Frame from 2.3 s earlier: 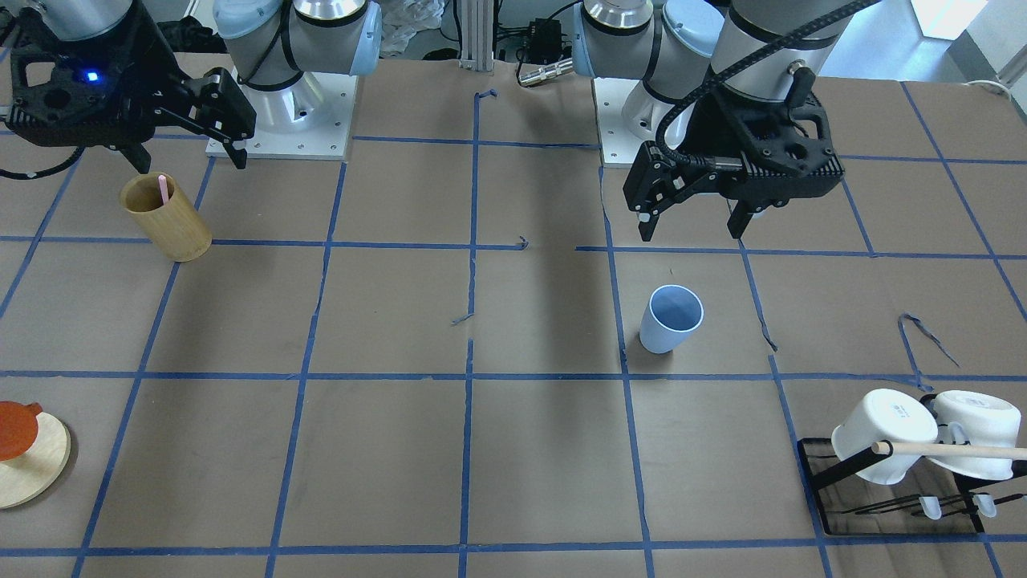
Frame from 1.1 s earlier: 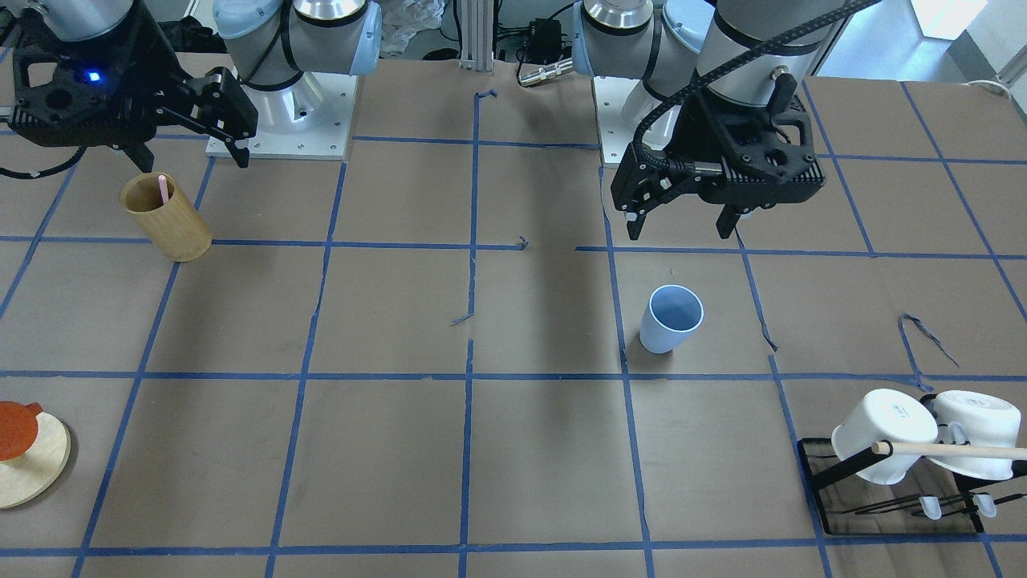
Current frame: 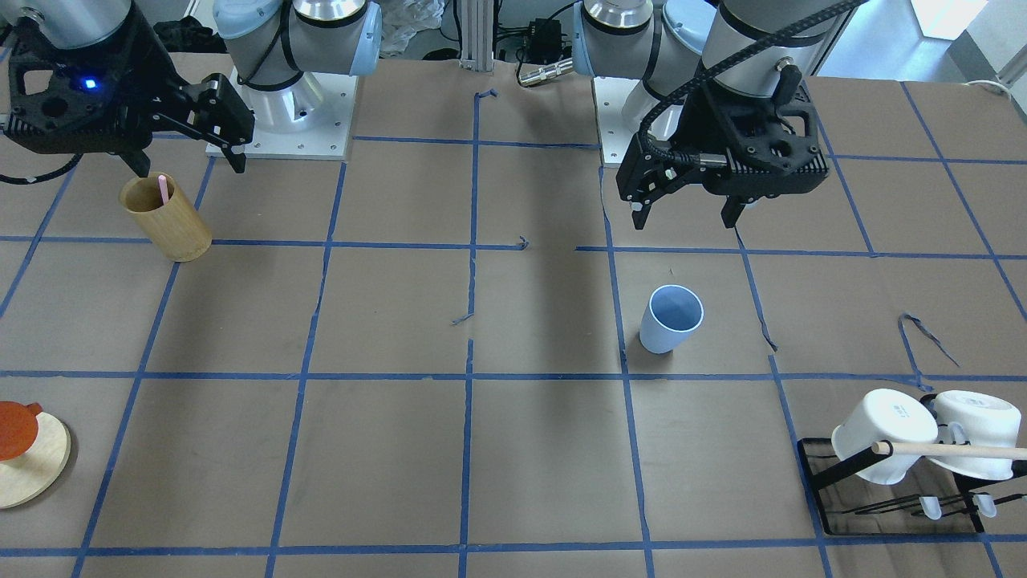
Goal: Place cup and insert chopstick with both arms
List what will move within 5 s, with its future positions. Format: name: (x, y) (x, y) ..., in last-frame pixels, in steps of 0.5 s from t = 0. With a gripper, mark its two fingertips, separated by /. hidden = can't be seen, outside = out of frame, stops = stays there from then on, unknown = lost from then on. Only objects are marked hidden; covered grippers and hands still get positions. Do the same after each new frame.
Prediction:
light blue cup: (671, 318) (671, 318) (671, 318) (671, 318) (671, 318) (671, 318) (671, 318) (671, 318) (671, 318) (616, 328) (549, 340)
robot's left gripper: (721, 221)/(640, 224) (723, 218)/(642, 221) (723, 217)/(643, 220) (723, 222)/(646, 223) (756, 250)/(683, 252) (769, 294)/(709, 302) (742, 294)/(687, 302) (728, 298)/(678, 306) (708, 304)/(680, 307) (691, 307)/(688, 307) (604, 312)/(601, 313)
robot's right gripper: (239, 169)/(151, 172) (243, 174)/(156, 178) (249, 179)/(164, 183) (246, 180)/(162, 183) (209, 193)/(127, 190) (163, 212)/(100, 195) (174, 216)/(127, 184) (176, 200)/(141, 169) (177, 188)/(165, 176) (178, 183)/(169, 175) (174, 174)/(169, 169)

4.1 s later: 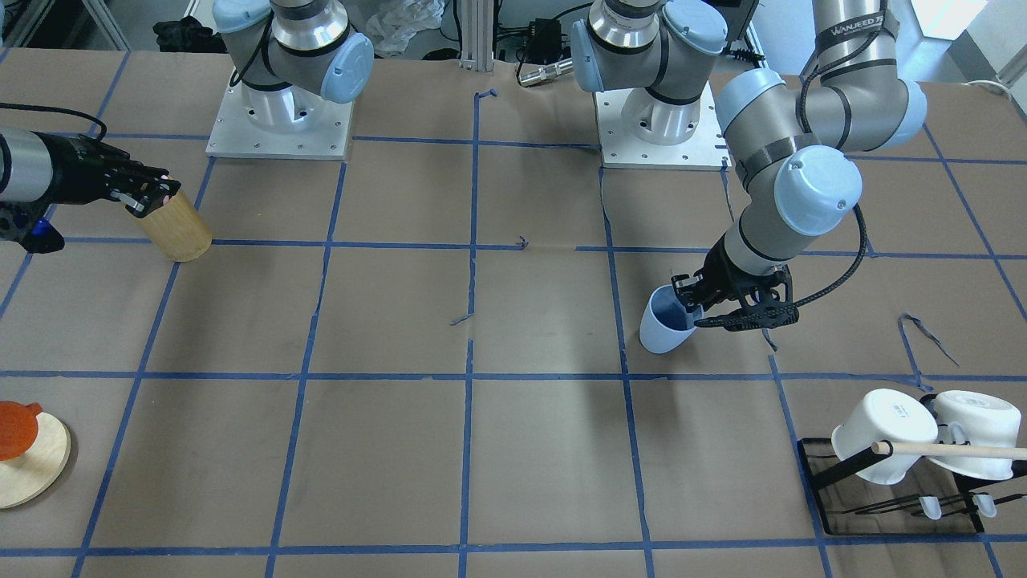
light blue cup: (671, 318) (603, 330) (536, 343) (477, 354) (462, 360) stops
pink chopstick: (170, 215) (165, 211) (160, 207) (151, 198) (130, 167) (213, 212) (295, 257) (377, 299) (451, 326) stops
robot's left gripper: (703, 305)/(684, 307) (685, 308)/(683, 308) (581, 315)/(578, 316) (500, 335)/(497, 336) (487, 338)/(483, 339) (525, 327)/(479, 341) (654, 312)/(590, 323) (749, 271)/(677, 281) (754, 247)/(680, 253) (754, 240)/(679, 246) (754, 237)/(680, 243)
robot's right gripper: (177, 187)/(166, 177) (177, 182)/(171, 175) (172, 171)/(167, 166) (153, 146)/(148, 141) (124, 107)/(119, 101) (135, 99)/(131, 93) (222, 152)/(221, 146) (391, 241)/(389, 234) (461, 265)/(459, 258) (465, 274)/(463, 268) (469, 284)/(461, 257)

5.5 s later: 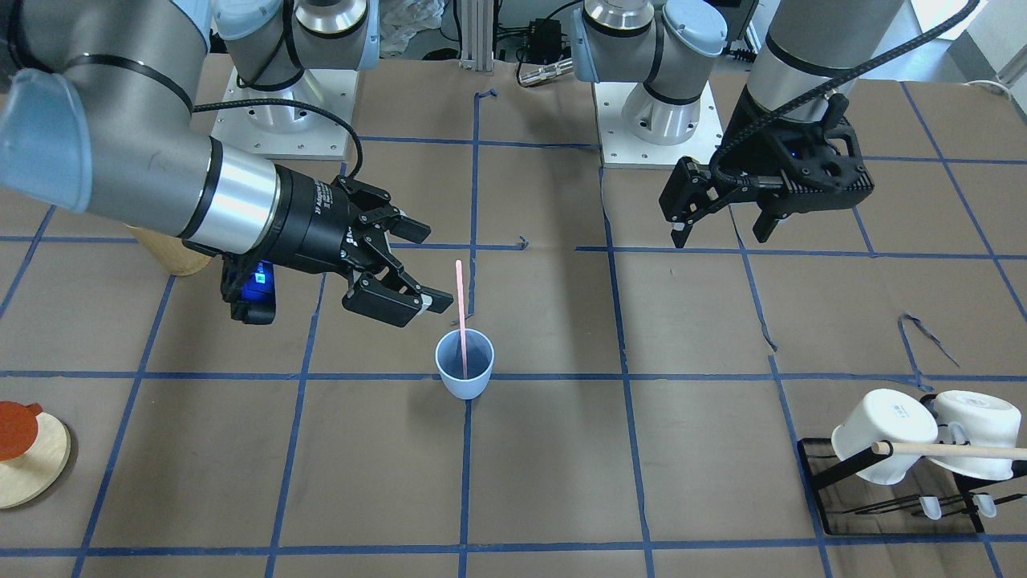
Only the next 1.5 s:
robot's right gripper: (447, 301)/(427, 238) (379, 279)/(335, 237) (280, 244)/(199, 235) (229, 218)/(141, 219)

